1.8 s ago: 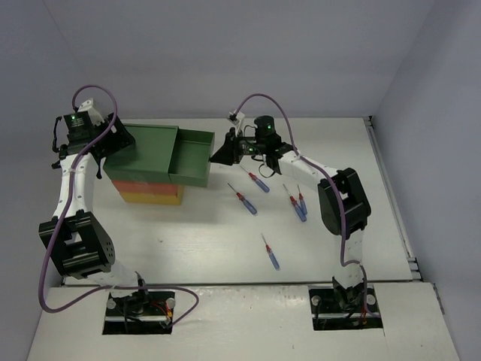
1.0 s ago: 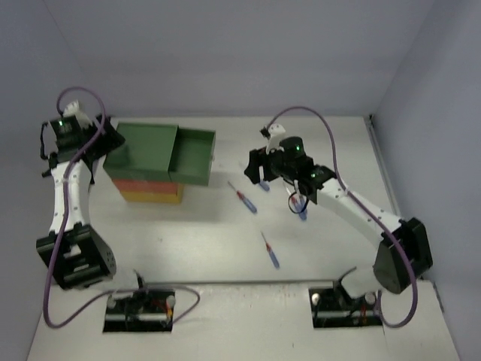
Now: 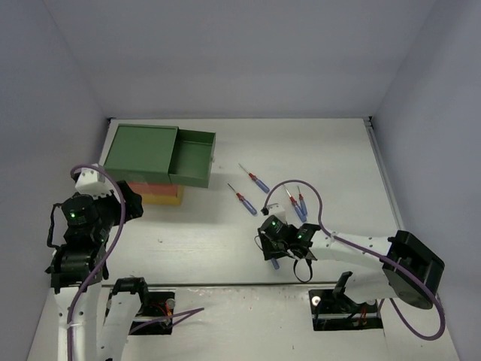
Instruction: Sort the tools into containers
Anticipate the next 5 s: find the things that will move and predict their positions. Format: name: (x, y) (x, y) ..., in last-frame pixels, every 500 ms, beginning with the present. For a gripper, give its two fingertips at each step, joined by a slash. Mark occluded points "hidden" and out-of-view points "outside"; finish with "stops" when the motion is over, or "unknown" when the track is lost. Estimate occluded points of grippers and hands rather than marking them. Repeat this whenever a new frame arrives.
blue and red screwdriver: (271, 253) (260, 235) (220, 177) (197, 163) (198, 164) (200, 163) stops
blue and red screwdriver: (301, 200) (301, 200) (301, 200) (301, 200) (301, 200) (301, 200) (301, 200) (302, 200) (304, 199) (285, 186) (238, 174)
robot's left gripper: (117, 201)/(139, 196) (125, 211)/(147, 206) (125, 211)/(146, 207) (125, 212)/(147, 207) (127, 212)/(148, 207) stops
robot's right gripper: (265, 253)/(274, 251) (255, 234)/(257, 233) (200, 136)/(202, 136) (190, 144)/(204, 142) (290, 162)/(301, 162) (292, 203)/(300, 202) (302, 193)/(308, 194) (298, 195)/(304, 196) (302, 201)/(304, 201) (289, 158)/(291, 158) (206, 131)/(208, 131)

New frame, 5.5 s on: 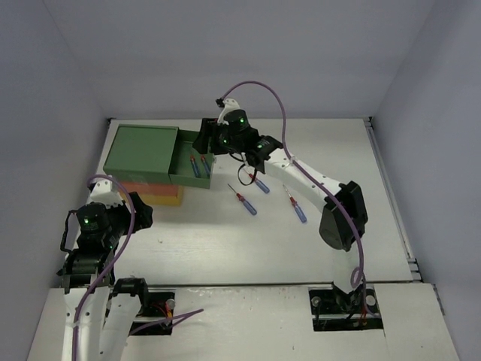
blue and red screwdriver: (194, 163) (204, 160) stops
blue and red screwdriver: (295, 204) (295, 204) (297, 203) (296, 195) (244, 146) (204, 139) (193, 154) (196, 161) (201, 161) stops
blue and red screwdriver: (243, 199) (243, 199) (243, 199) (243, 199) (243, 199) (243, 199) (243, 199) (243, 199) (243, 199) (242, 177) (228, 144)
robot's right gripper: (193, 144)/(207, 143) (281, 166)/(296, 167) (296, 206)/(309, 207) (297, 206)/(300, 207) (245, 139)/(248, 139) (196, 152)/(199, 152) (205, 150)/(217, 149) (248, 187)/(258, 184) (242, 205)/(250, 200) (248, 198)/(250, 197) (219, 135)/(221, 135)

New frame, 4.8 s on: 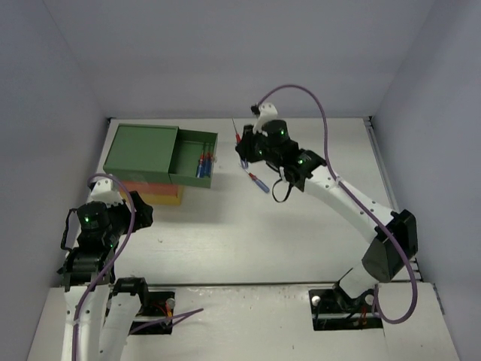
blue and red screwdriver: (240, 144) (211, 145) (205, 161) stops
blue and red screwdriver: (255, 178) (255, 178) (255, 178) (255, 178) (255, 178) (255, 172) (239, 150) (196, 130) (189, 154) (186, 160) (196, 162)
robot's left gripper: (130, 212)/(151, 207) (129, 212)/(150, 207) (129, 212)/(150, 207) (129, 212)/(150, 207) (129, 212)/(150, 207) (129, 212)/(150, 207) (129, 212)/(150, 207) (129, 212)/(150, 207) (129, 212)/(150, 207) (108, 159)/(131, 152) (111, 140)/(132, 134)
robot's right gripper: (235, 148)/(238, 148) (201, 145)/(203, 146) (205, 146)/(217, 146) (262, 162)/(275, 159) (258, 186)/(269, 182) (257, 182)/(259, 182) (242, 135)/(244, 135) (191, 146)/(194, 146) (185, 154)/(198, 151) (234, 135)/(246, 134) (231, 160)/(242, 158)

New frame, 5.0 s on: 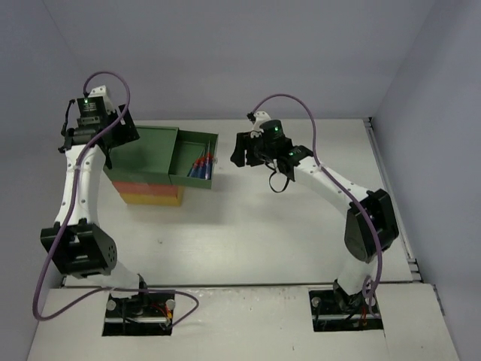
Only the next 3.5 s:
green drawer: (186, 158) (186, 158) (185, 158) (167, 156) (150, 154) stops
blue and red screwdriver: (210, 160) (210, 160) (208, 160) (191, 160) hidden hidden hidden hidden
blue and red screwdriver: (207, 161) (207, 161) (205, 161) (189, 160) hidden hidden hidden hidden
blue and red screwdriver: (201, 162) (201, 162) (200, 162) (183, 159) hidden hidden hidden hidden
blue and red screwdriver: (208, 159) (208, 159) (207, 159) (190, 159) hidden hidden hidden hidden
blue and red screwdriver: (196, 162) (196, 162) (195, 162) (178, 159) hidden hidden hidden hidden
robot's left gripper: (114, 140)/(134, 133) (108, 137)/(129, 131) (113, 138)/(133, 134) (117, 137)/(137, 133) (118, 138)/(137, 132) (116, 138)/(136, 133) (77, 132)/(104, 126) (95, 207)/(123, 203)
robot's right gripper: (231, 157)/(243, 155) (228, 165)/(239, 162) (216, 163)/(227, 159) (192, 160)/(203, 156) (173, 158)/(184, 153) (179, 158)/(191, 154) (275, 117)/(302, 113) (342, 173)/(375, 176)

